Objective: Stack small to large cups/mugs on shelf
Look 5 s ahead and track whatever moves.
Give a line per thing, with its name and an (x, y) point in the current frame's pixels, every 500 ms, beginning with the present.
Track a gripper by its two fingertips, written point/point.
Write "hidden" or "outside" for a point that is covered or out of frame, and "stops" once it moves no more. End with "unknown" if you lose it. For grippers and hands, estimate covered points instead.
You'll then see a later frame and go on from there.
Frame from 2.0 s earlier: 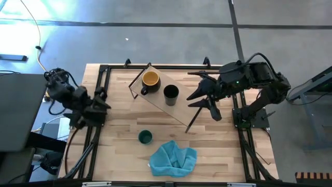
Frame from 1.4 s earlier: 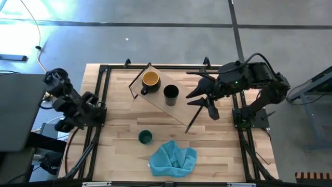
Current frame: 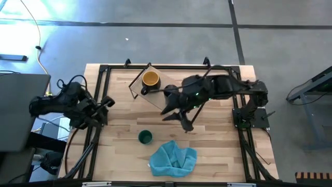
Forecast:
robot's left gripper: (106, 126)/(102, 130) (121, 114)/(117, 118) (124, 104)/(122, 108) (123, 105)/(121, 109) (124, 111)/(121, 115) (125, 109)/(123, 113) (125, 118)/(123, 122) (130, 112)/(129, 116) (130, 113)/(128, 118) (129, 116)/(128, 121) (129, 116)/(128, 121)
robot's right gripper: (163, 120)/(162, 115) (155, 131)/(154, 126) (150, 132)/(151, 127) (149, 133)/(150, 129) (147, 129)/(148, 125) (150, 129)/(151, 125) (149, 126)/(151, 122) (149, 129)/(151, 126) (148, 130)/(150, 127) (146, 135)/(146, 131) (146, 135)/(146, 131)

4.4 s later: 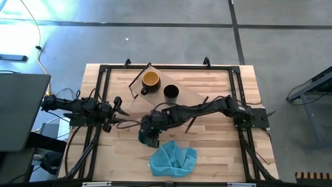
small green cup: (145, 137) (145, 137) (145, 137) (145, 138) (146, 138) (147, 138) (147, 137) (148, 137) (150, 136) (154, 134) (162, 130)
robot's right gripper: (145, 134)/(146, 130) (146, 136)/(147, 132) (146, 133)/(146, 130) (146, 135)/(146, 131) (146, 132)/(146, 132) (148, 132)/(148, 132) (147, 130)/(147, 130) (149, 131)/(149, 131) (150, 130)/(150, 130) (155, 127)/(155, 127) (164, 122)/(164, 122)

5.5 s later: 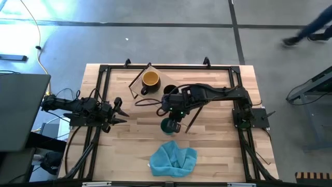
small green cup: (168, 126) (173, 125) (175, 117) (176, 114) (179, 112) (186, 110) (186, 107) stops
robot's right gripper: (170, 118)/(170, 118) (175, 117)/(175, 117) (178, 109)/(178, 109) (178, 106)/(178, 106) (183, 105)/(183, 105) (189, 103)/(189, 103) (189, 101)/(189, 101) (190, 101)/(190, 101) stops

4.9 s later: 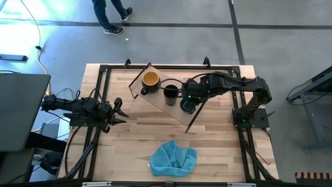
robot's right gripper: (191, 99)/(191, 99) (190, 99)/(190, 99) (191, 100)/(191, 100) (191, 103)/(191, 103) (193, 100)/(193, 100) (193, 100)/(193, 100) (193, 100)/(193, 100) (192, 101)/(194, 99) (192, 101)/(194, 99) (192, 99)/(195, 96) (196, 95)/(197, 92)

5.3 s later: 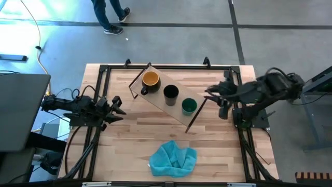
robot's left gripper: (126, 115)/(124, 119) (119, 115)/(116, 119) (123, 110)/(120, 114) (124, 106)/(122, 111) (124, 107)/(122, 112) (126, 110)/(124, 114) (128, 111)/(126, 115) (127, 110)/(125, 114) (127, 108)/(126, 113) (127, 107)/(125, 111) (126, 105)/(125, 110)
robot's right gripper: (203, 96)/(204, 91) (213, 100)/(213, 95) (213, 99)/(213, 94) (214, 98)/(215, 93) (215, 97)/(216, 92) (217, 96)/(218, 91) (217, 94)/(218, 89) (225, 94)/(225, 90) (231, 93)/(230, 89) (237, 90)/(237, 87) (240, 87)/(239, 83)

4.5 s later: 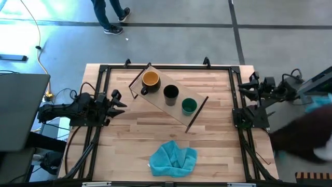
robot's right gripper: (237, 90)/(237, 87) (240, 87)/(239, 83) (237, 84)/(237, 81) (244, 94)/(242, 90) (242, 118)/(239, 114) (237, 126)/(234, 123) (239, 131)/(235, 127) (236, 134)/(232, 131) (227, 137)/(223, 134) (229, 137)/(226, 134) (227, 133)/(224, 130)

